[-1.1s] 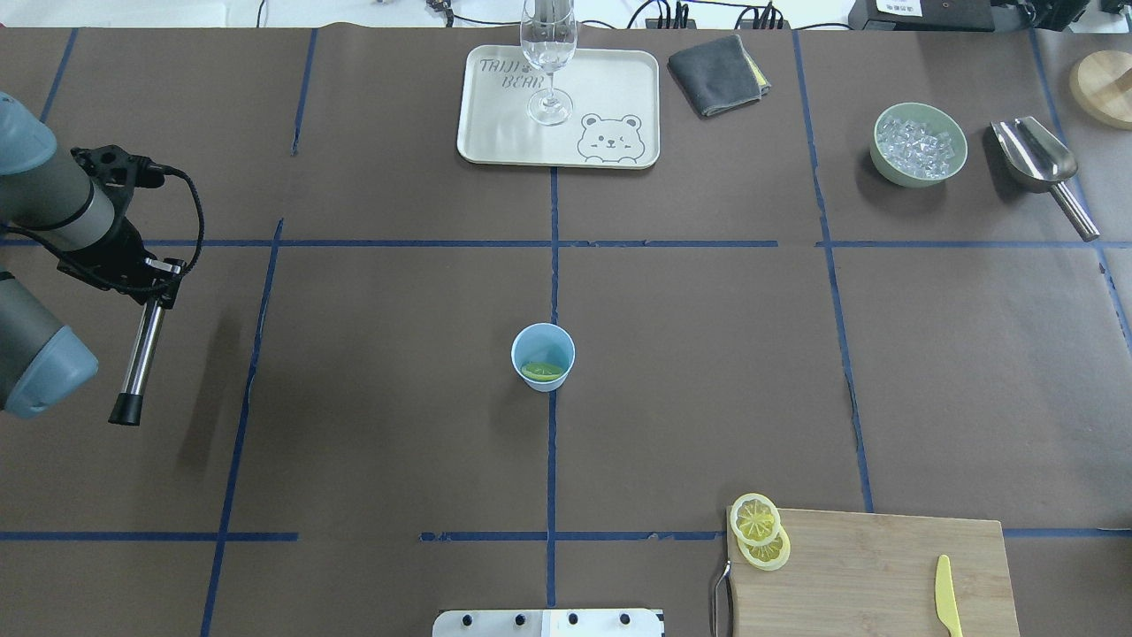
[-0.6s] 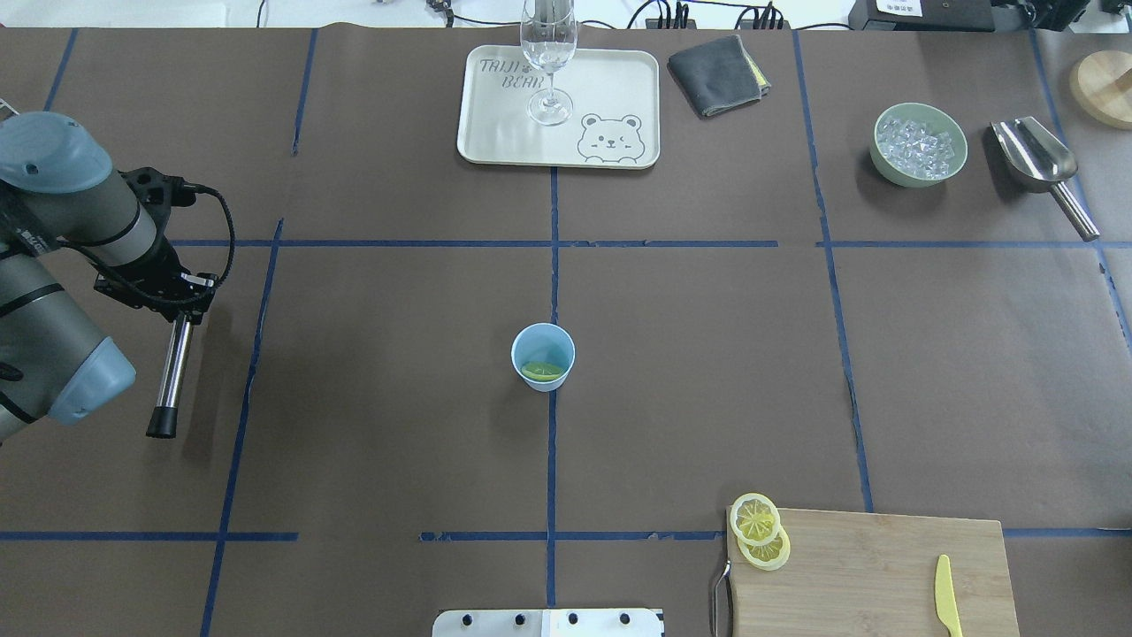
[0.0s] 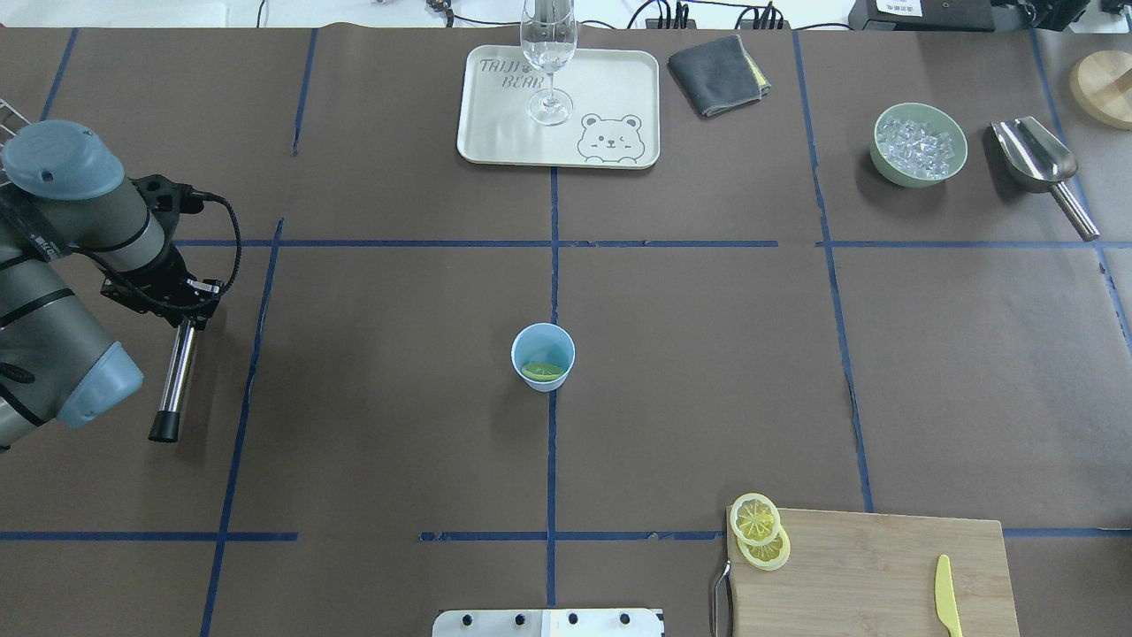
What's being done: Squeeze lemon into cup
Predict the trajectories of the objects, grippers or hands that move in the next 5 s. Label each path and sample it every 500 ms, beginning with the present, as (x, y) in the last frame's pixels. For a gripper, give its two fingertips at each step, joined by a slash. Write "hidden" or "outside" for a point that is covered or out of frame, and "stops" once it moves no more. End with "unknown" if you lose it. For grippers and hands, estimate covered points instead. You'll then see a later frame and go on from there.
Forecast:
robot's left gripper: (176, 322)/(201, 324) (149, 314)/(216, 319) (99, 252)/(171, 264) outside/(14, 190) outside outside outside outside stops

